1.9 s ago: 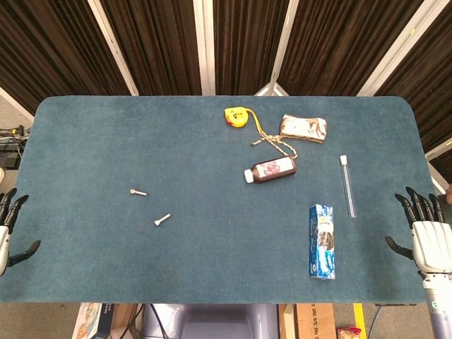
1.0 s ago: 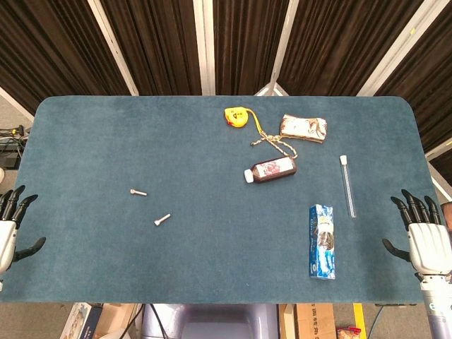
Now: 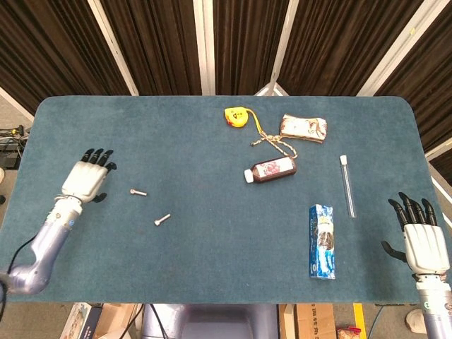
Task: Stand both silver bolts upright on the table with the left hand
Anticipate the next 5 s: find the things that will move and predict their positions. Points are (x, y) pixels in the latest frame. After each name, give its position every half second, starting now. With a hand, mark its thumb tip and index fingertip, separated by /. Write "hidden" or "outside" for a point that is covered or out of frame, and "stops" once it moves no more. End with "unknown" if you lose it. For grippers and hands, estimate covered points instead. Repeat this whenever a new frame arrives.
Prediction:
left robot hand: (105, 194)/(116, 168) (130, 199)/(139, 179) (141, 199)/(148, 186) (143, 198)/(148, 190) (145, 197)/(148, 193) (145, 197)/(147, 193) (146, 197)/(148, 194) (142, 196)/(143, 191) (140, 193)/(140, 188) (139, 191)/(140, 183) (142, 193)/(147, 175)

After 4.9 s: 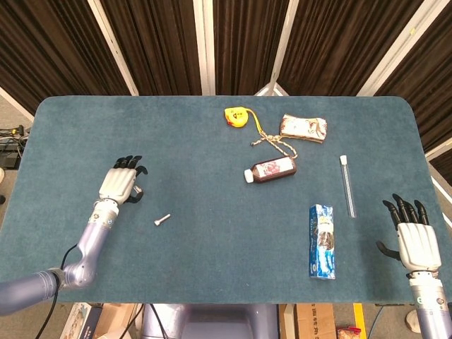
left robot hand: (141, 192)/(146, 174) (145, 199)/(149, 181) (156, 208)/(159, 192) (162, 220)/(165, 203) (163, 224)/(166, 209) (166, 225)/(168, 214) (169, 225)/(170, 219) (167, 224)/(168, 219) (166, 224)/(167, 218) (168, 223)/(169, 218) (169, 221)/(170, 216)

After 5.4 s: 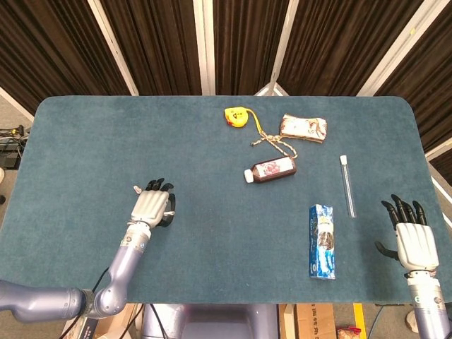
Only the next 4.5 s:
left robot hand: (172, 216)/(172, 211) (176, 214)/(177, 208) (175, 214)/(177, 209) (173, 215)/(174, 211) (171, 216)/(173, 211) (172, 218)/(177, 209) (176, 213)/(186, 194) (127, 203)/(134, 176) (71, 216)/(70, 182) (40, 237)/(34, 201)

